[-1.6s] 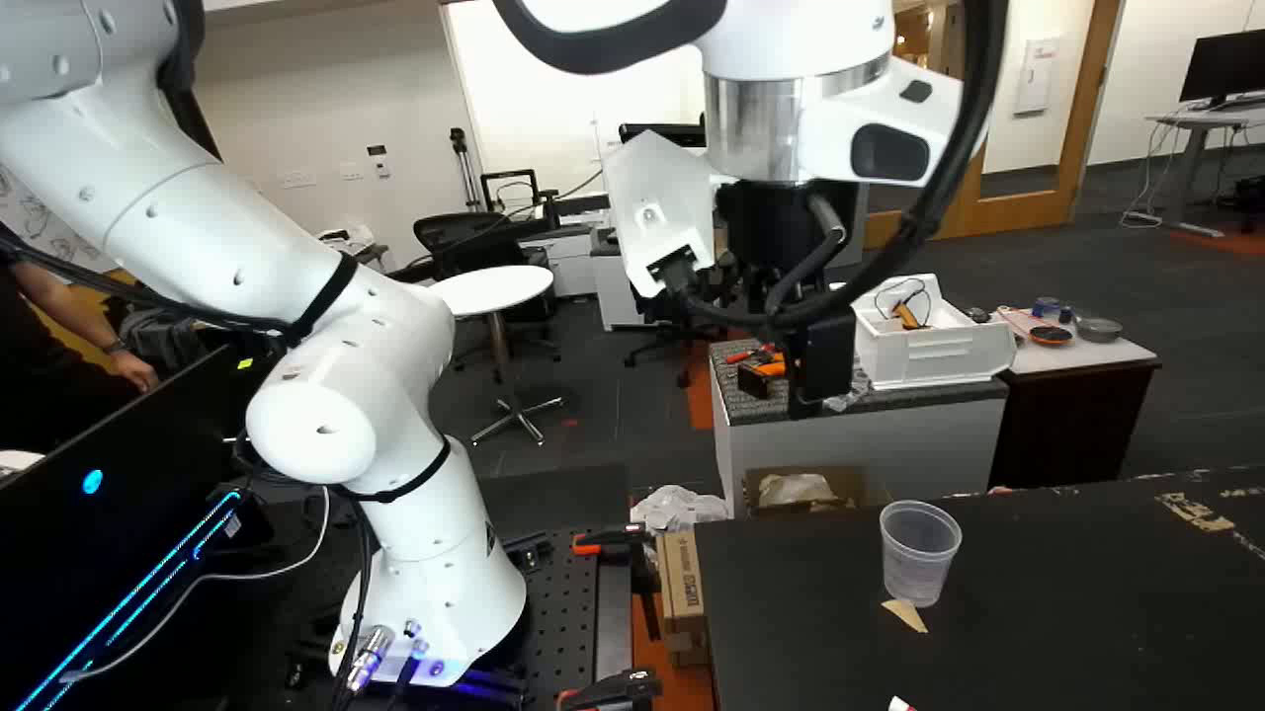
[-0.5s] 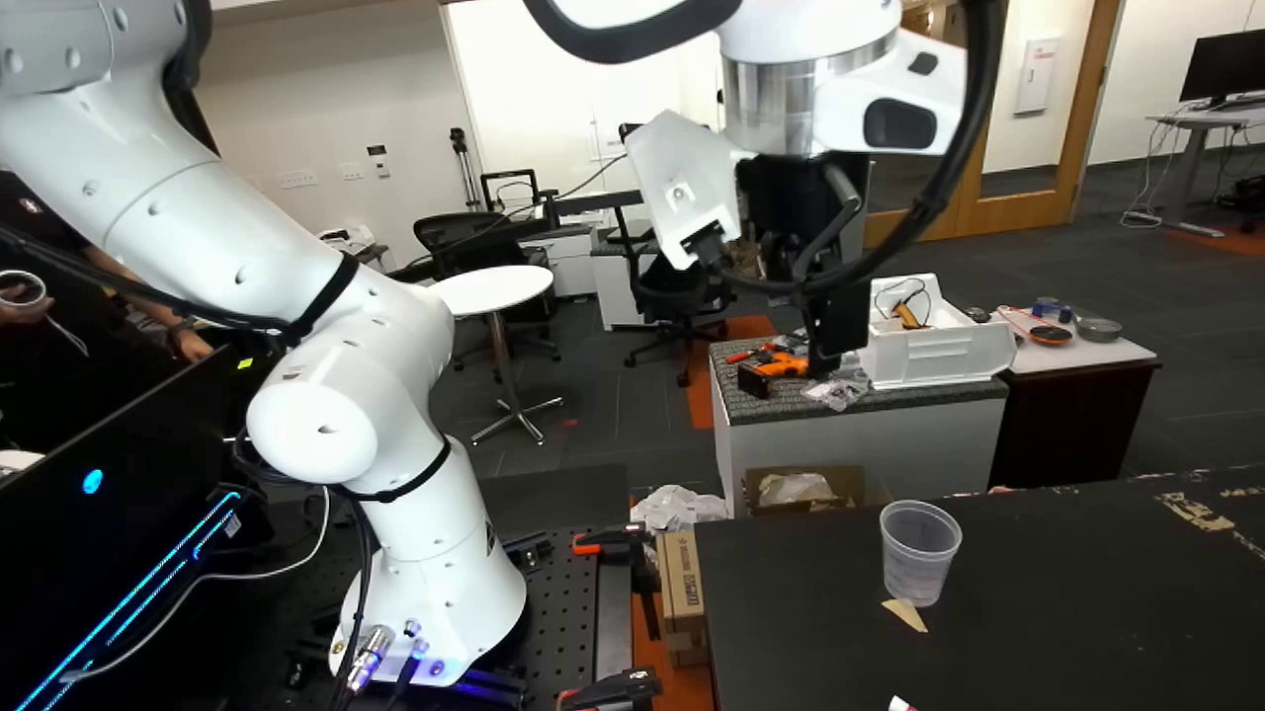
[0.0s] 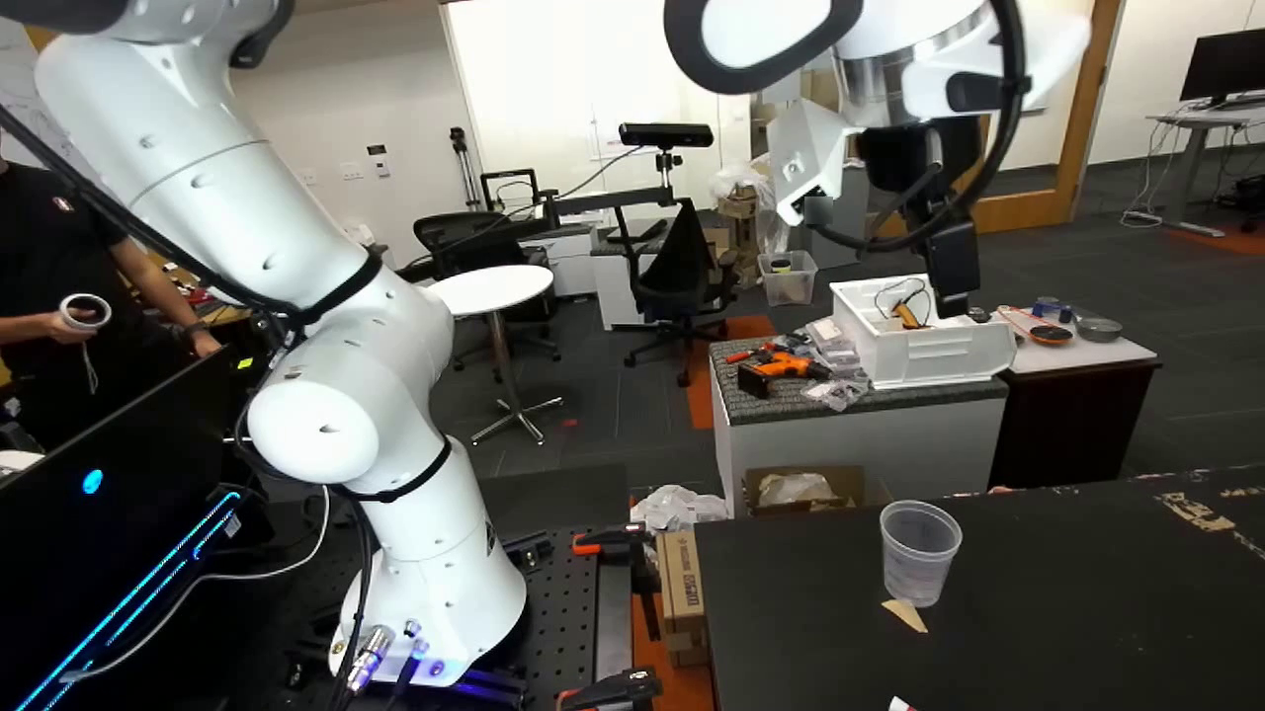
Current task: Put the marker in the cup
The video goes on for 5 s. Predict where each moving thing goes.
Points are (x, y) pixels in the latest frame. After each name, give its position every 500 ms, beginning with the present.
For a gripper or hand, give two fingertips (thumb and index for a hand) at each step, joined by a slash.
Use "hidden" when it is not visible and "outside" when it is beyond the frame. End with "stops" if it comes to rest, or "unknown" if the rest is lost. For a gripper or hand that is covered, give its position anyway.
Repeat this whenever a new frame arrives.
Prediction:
human hand on the left: (79, 316)/(95, 330) (68, 334)/(85, 348) (58, 352)/(75, 366) (47, 370)/(65, 384) (38, 388)/(55, 402) (29, 399)/(45, 412) (20, 319)/(40, 331) (21, 331)/(41, 342) (14, 341)/(32, 353) (8, 351)/(26, 363) (11, 356)/(29, 368)
gripper: (955, 311)/(925, 252) (994, 389)/(997, 330) (955, 445)/(986, 388) (998, 500)/(1027, 439) (982, 548)/(1014, 486) (1001, 628)/(1037, 561) (1010, 655)/(1041, 585) (999, 683)/(1033, 614) outside/(1039, 649) outside/(1067, 709) outside/(1056, 707)

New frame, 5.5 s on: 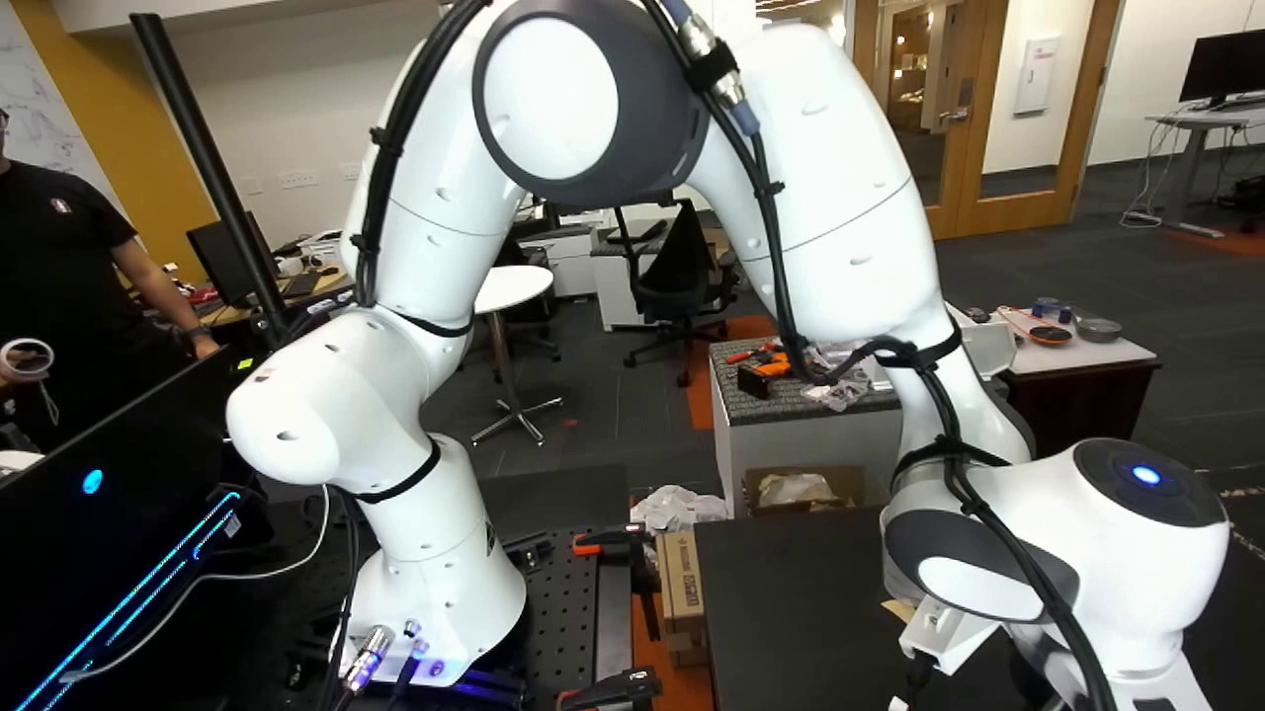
red and white marker: (901, 705) (901, 705) (901, 705) (905, 705) (914, 705) (941, 705) (996, 701) (1021, 668) (1033, 624) (1025, 589) (1004, 552)
human hand on the left: (18, 363)/(38, 375) (18, 363)/(38, 375) (18, 363)/(38, 375) (17, 359)/(37, 371) (16, 346)/(36, 359) (12, 331)/(32, 343) (6, 309)/(24, 319) (20, 292)/(40, 304) (43, 289)/(65, 300) (66, 276)/(89, 287) (78, 267)/(100, 279)
gripper: outside outside/(1015, 708) outside/(980, 706) outside outside outside outside/(1008, 706) (1026, 687)/(1030, 671) (1045, 639)/(1046, 623) (1031, 601)/(1028, 587) (1000, 558)/(995, 546)

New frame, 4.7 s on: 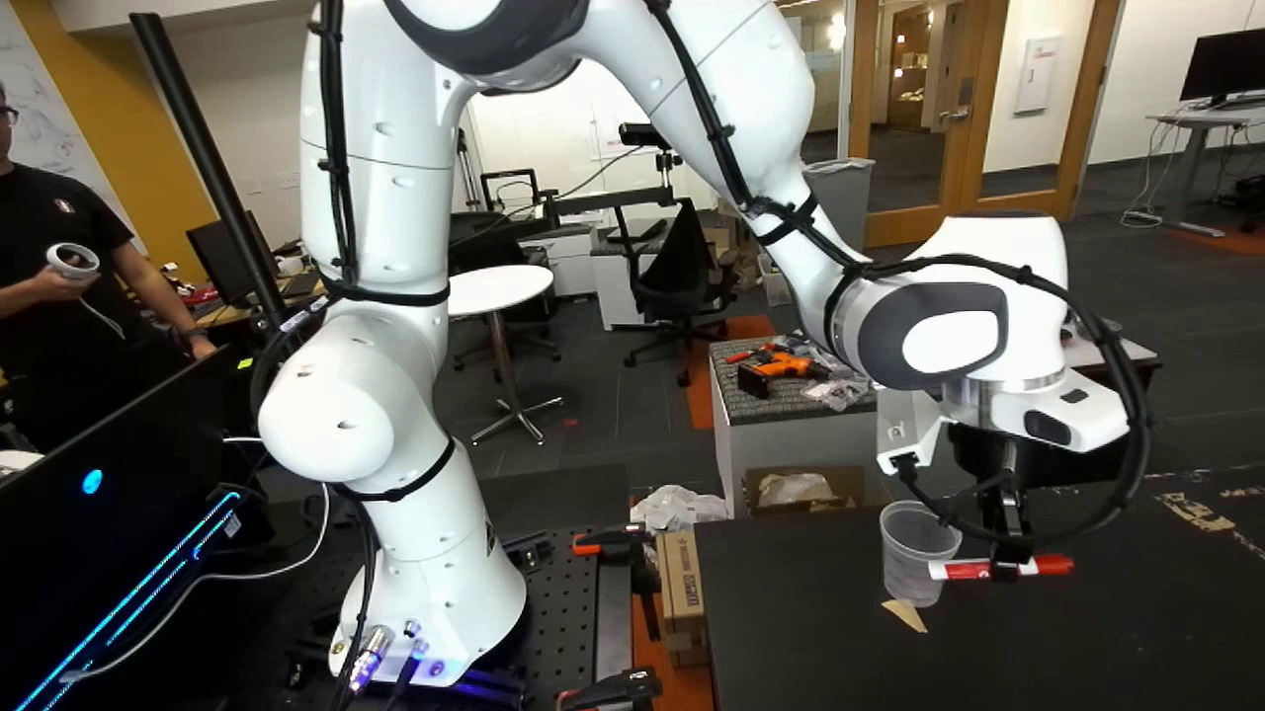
red and white marker: (1002, 567) (1006, 539) (993, 539) (979, 541) (944, 515) (934, 509) stops
human hand on the left: (71, 269)/(93, 280) (84, 265)/(106, 279) (99, 263)/(120, 278) (114, 261)/(133, 277) (122, 262)/(140, 278) (135, 266)/(150, 281) (149, 270)/(162, 285) (158, 275)/(171, 288) (163, 280)/(176, 292) stops
gripper: (1008, 580)/(1004, 567) (1011, 549)/(1005, 538) (1039, 554)/(1033, 545) (988, 551)/(984, 547) (949, 521)/(943, 521) (938, 515)/(927, 516) (936, 515)/(922, 516) (940, 513)/(924, 514) (940, 516)/(924, 516) (954, 518)/(936, 518) (954, 525)/(936, 523)

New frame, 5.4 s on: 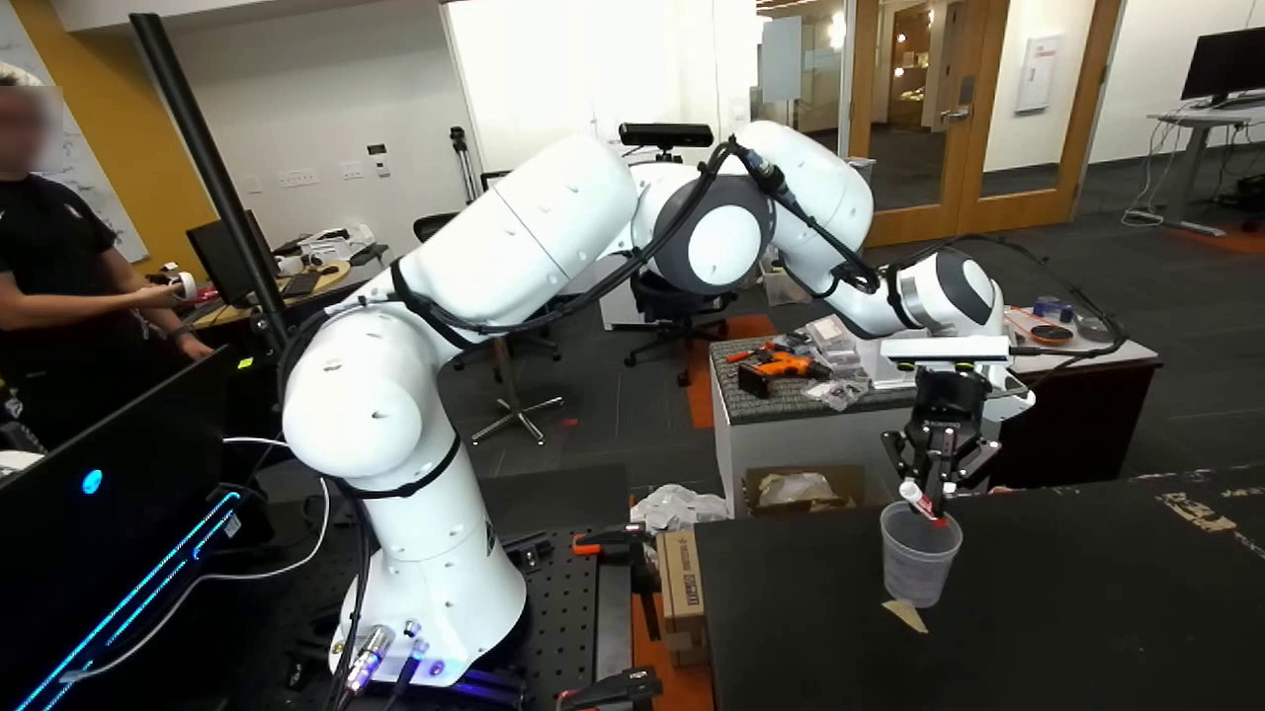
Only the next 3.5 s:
red and white marker: (923, 506) (901, 493) (910, 542) (916, 564) stops
human hand on the left: (172, 286)/(184, 298) (172, 286)/(184, 298) (171, 286)/(182, 298) (152, 282)/(166, 295) (121, 275)/(139, 290) (91, 277)/(112, 291) (62, 282)/(85, 296) (34, 288)/(57, 300)
gripper: (935, 517)/(918, 513) (910, 506)/(893, 501) (916, 509)/(876, 494) (955, 502)/(876, 476) (1003, 488)/(924, 476) (1102, 506)/(1018, 491) (1175, 575)/(1098, 533) (1208, 650)/(1142, 579)

